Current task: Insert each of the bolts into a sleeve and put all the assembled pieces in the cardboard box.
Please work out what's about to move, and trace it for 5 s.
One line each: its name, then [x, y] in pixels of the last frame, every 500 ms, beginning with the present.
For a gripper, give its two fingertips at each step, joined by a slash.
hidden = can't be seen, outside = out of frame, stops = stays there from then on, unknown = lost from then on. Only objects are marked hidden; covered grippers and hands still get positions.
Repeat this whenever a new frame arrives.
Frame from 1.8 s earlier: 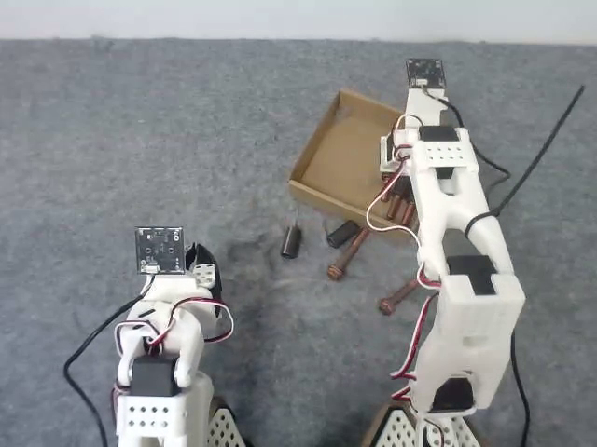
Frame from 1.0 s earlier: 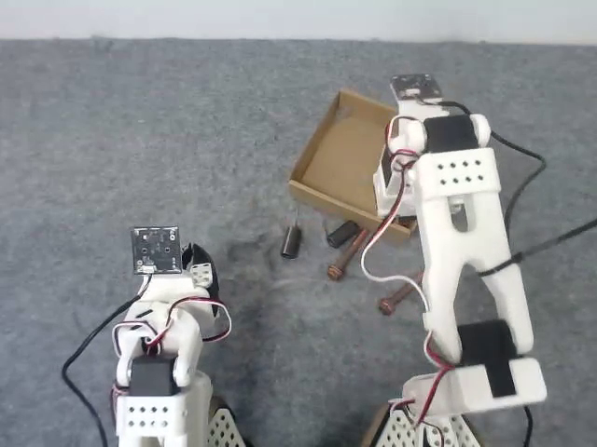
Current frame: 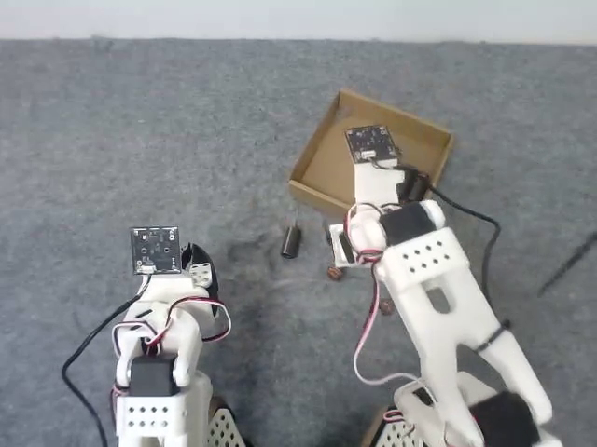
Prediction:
black sleeve: [343, 234] hidden [343, 234] [343, 235] [356, 246] [387, 270] hidden hidden hidden hidden hidden
left gripper: [188, 245]/[193, 245] [188, 245]/[193, 245] [188, 245]/[193, 245] [188, 245]/[193, 245] [188, 245]/[193, 245] [188, 245]/[193, 245] [188, 245]/[193, 245] [201, 237]/[207, 237] [242, 228]/[250, 229] [299, 238]/[313, 242] [327, 249]/[350, 260]
right gripper: [350, 246]/[376, 240] [335, 236]/[361, 240] [332, 229]/[356, 238] [336, 229]/[355, 238] [349, 240]/[365, 246] [390, 272]/[408, 275] [447, 312]/[463, 317] [473, 334]/[489, 341] [477, 338]/[493, 345] stops

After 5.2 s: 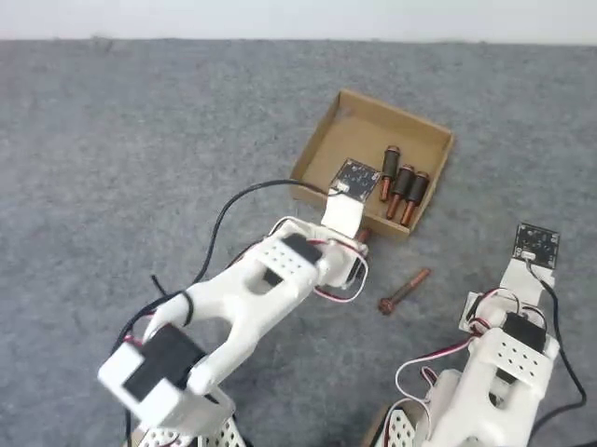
copper bolt: [348, 255] hidden hidden [343, 298] [345, 289] [346, 279] [347, 270] [348, 271] [348, 271] [350, 268] [353, 264]
left gripper: [331, 251]/[357, 264] [333, 261]/[347, 276] [333, 275]/[340, 289] [332, 290]/[334, 302] [326, 283]/[332, 291] [320, 277]/[331, 281] [314, 271]/[329, 271] [307, 257]/[340, 254] [309, 272]/[341, 274] [320, 264]/[351, 263] [330, 258]/[358, 254]

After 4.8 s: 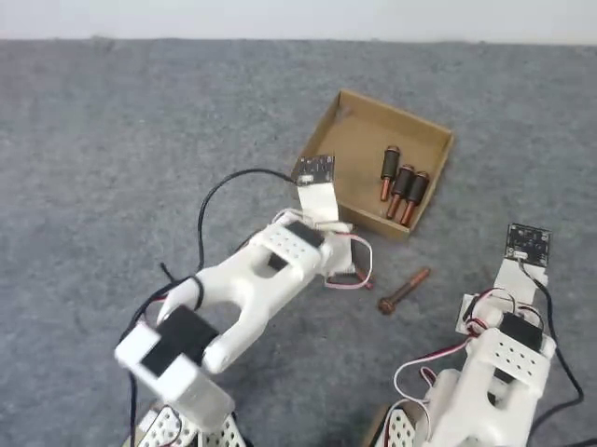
black sleeve: hidden hidden hidden hidden hidden hidden hidden hidden hidden [398, 189] [367, 180]
copper bolt: [352, 266] [356, 261] [356, 257] [346, 260] [329, 269] [304, 271] [282, 266] hidden hidden [180, 267] [179, 266]
left gripper: [326, 260]/[356, 256] [335, 256]/[361, 251] [342, 253]/[360, 249] [338, 255]/[350, 253] [325, 261]/[336, 262] [301, 261]/[312, 264] [243, 261]/[255, 260] [189, 267]/[200, 263] [177, 262]/[190, 258] [170, 259]/[183, 255] [169, 258]/[182, 254]
right gripper: [474, 338]/[490, 344] [474, 338]/[490, 344] [474, 338]/[490, 344] [474, 338]/[490, 344] [474, 338]/[490, 344] [474, 338]/[490, 344] [469, 322]/[485, 327] [449, 277]/[467, 278] [418, 221]/[438, 219] [387, 185]/[408, 181] [356, 177]/[378, 171]

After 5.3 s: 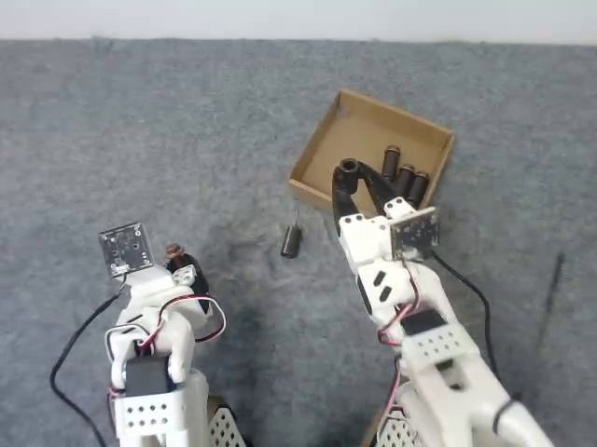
black sleeve: [348, 175] [337, 188] [326, 201] [320, 212] [321, 220] [323, 227] stops
copper bolt: [178, 265] [178, 265] [178, 265] [177, 260] [175, 247] [176, 226] [202, 181] [251, 160] [306, 176] [309, 185] [309, 189]
left gripper: [169, 257]/[182, 253] [169, 257]/[182, 253] [169, 257]/[182, 253] [168, 251]/[181, 247] [167, 237]/[180, 233] [169, 216]/[181, 211] [196, 174]/[211, 170] [246, 154]/[263, 150] [301, 169]/[317, 169] [304, 177]/[320, 177] [303, 180]/[320, 181]
right gripper: [338, 172]/[359, 166] [327, 186]/[348, 179] [316, 199]/[336, 192] [310, 210]/[330, 203] [312, 219]/[332, 211] [313, 225]/[333, 218] stops

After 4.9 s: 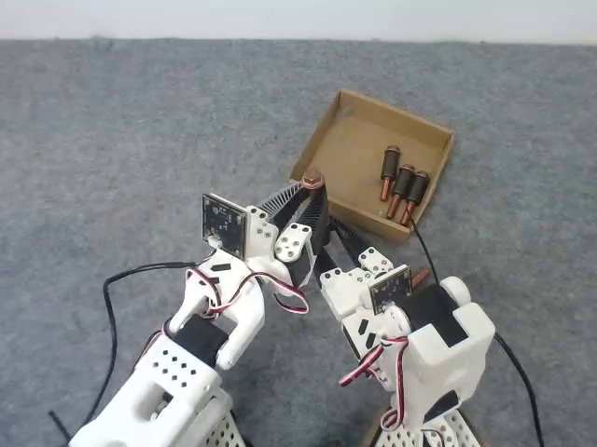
copper bolt: [311, 193] [311, 187] [313, 197] [313, 216] [315, 227] [317, 230] stops
left gripper: [305, 184]/[322, 185] [305, 178]/[321, 179] [307, 188]/[323, 190] [307, 206]/[323, 208] [308, 216]/[324, 219] [307, 216]/[331, 221] [305, 214]/[340, 224] [308, 215]/[345, 225] [304, 207]/[342, 219] [240, 200]/[247, 201] [191, 232]/[198, 232]

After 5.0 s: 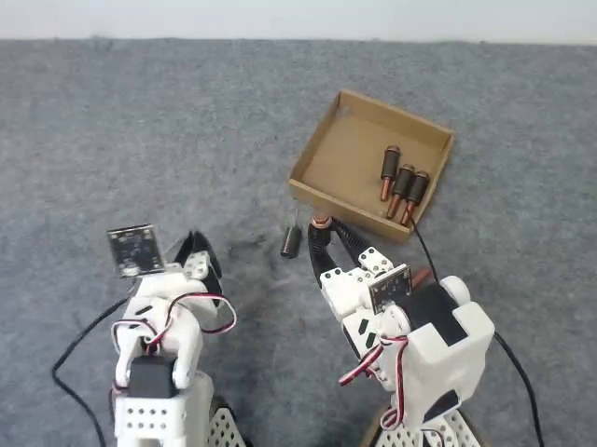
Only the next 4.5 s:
black sleeve: [320, 231] [356, 192] [365, 144] [357, 142] [356, 156] hidden hidden hidden hidden [371, 183]
copper bolt: [320, 233] [356, 194] [366, 145] [358, 145] [357, 158] hidden hidden hidden hidden [373, 191]
left gripper: [191, 232]/[198, 232] [174, 260]/[180, 260] stops
right gripper: [311, 228]/[331, 221] [345, 189]/[367, 183] [353, 139]/[376, 133] [346, 139]/[366, 132] [350, 161]/[369, 155] [360, 184]/[381, 178] [359, 185]/[384, 179] [326, 216]/[350, 212] [294, 234]/[319, 232] [284, 237]/[309, 236]

